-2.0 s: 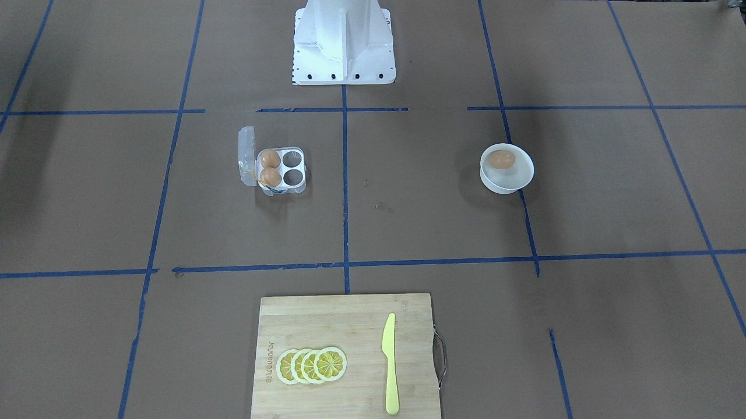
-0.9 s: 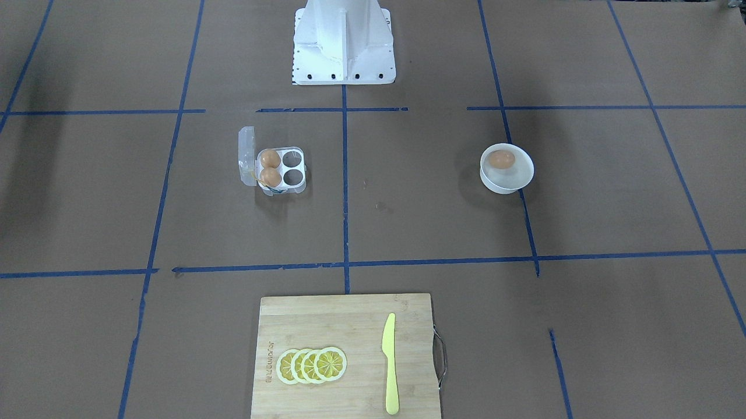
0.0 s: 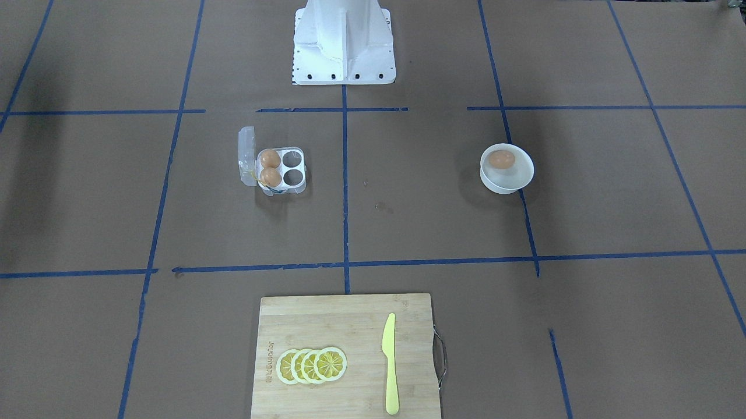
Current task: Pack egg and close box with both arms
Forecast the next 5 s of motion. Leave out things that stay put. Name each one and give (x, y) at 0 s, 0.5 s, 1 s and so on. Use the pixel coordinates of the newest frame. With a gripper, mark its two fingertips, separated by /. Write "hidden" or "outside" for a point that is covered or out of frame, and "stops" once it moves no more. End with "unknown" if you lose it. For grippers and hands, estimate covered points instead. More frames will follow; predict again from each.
robot's left gripper: outside outside/(708, 163) (642, 194)/(598, 164) (549, 185)/(514, 157) (531, 181)/(503, 155) (528, 181)/(506, 158) (520, 178)/(499, 156) stops

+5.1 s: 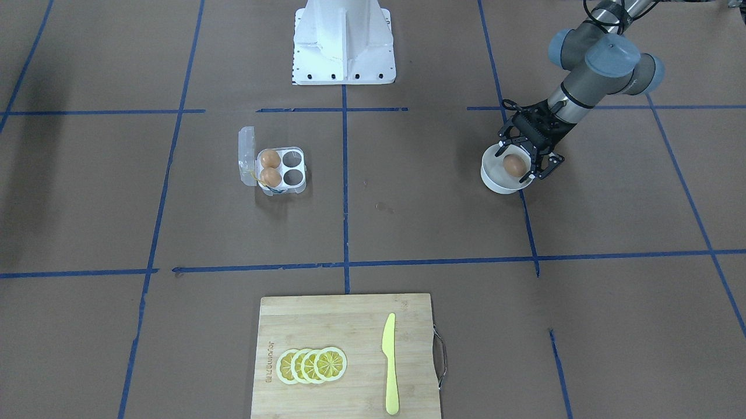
brown egg: (514, 165) (513, 164) (513, 162) (513, 162) (513, 163) (513, 163) (514, 163) (516, 163) (512, 163) (499, 161) (458, 152)
robot's left gripper: (521, 182)/(499, 158) (519, 182)/(498, 159) (513, 180)/(497, 162) (510, 178)/(498, 164) (514, 179)/(495, 157) (518, 178)/(497, 156) (524, 179)/(501, 157) (524, 179)/(503, 158) (520, 178)/(502, 161) (513, 175)/(494, 156) (470, 175)/(450, 153)

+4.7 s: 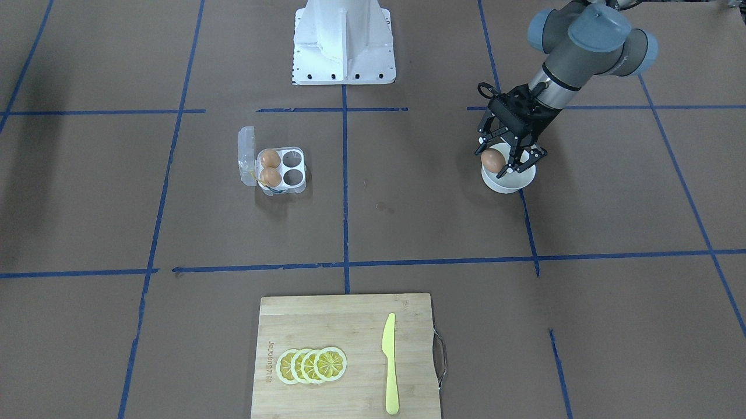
brown egg: (493, 161) (431, 146) (369, 131) (313, 120) (292, 128) (289, 137) (293, 145) (293, 149) (288, 148) stops
robot's left gripper: (499, 176)/(480, 156) (442, 170)/(420, 148) (370, 147)/(347, 126) (320, 133)/(297, 116) (296, 142)/(272, 126) (297, 149)/(272, 135) (304, 159)/(280, 147) (301, 161)/(277, 149) (296, 160)/(271, 148) stops

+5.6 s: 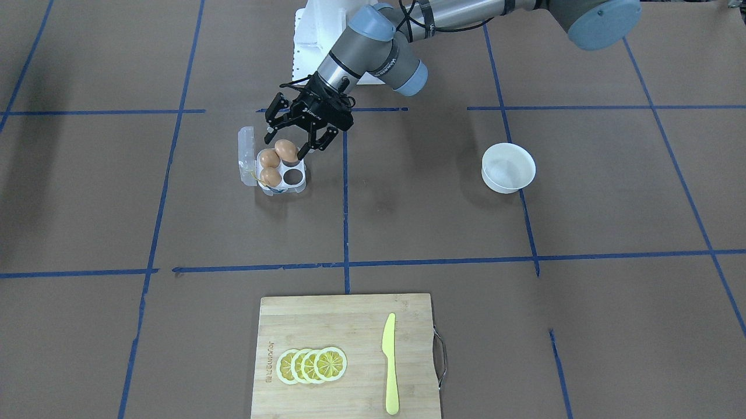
robot's left gripper: (296, 158)/(267, 143) (295, 152)/(263, 133) (331, 155)/(297, 131) (411, 178)/(371, 157) (562, 199)/(513, 178) outside/(706, 178) outside outside stops
robot's right gripper: outside outside outside outside outside outside (57, 137)/(13, 144) (150, 142)/(110, 145) (233, 158)/(193, 159) (283, 160)/(241, 161) (260, 162)/(214, 164)

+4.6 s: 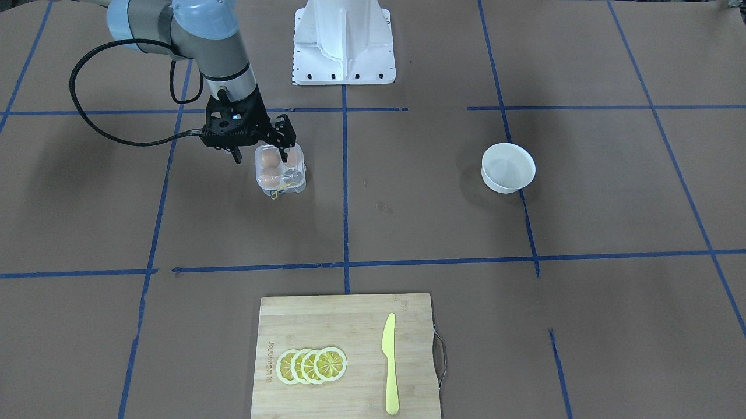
robot's right gripper: (286, 159)/(244, 160) (250, 164)/(202, 167) (107, 179)/(47, 190) outside outside stops

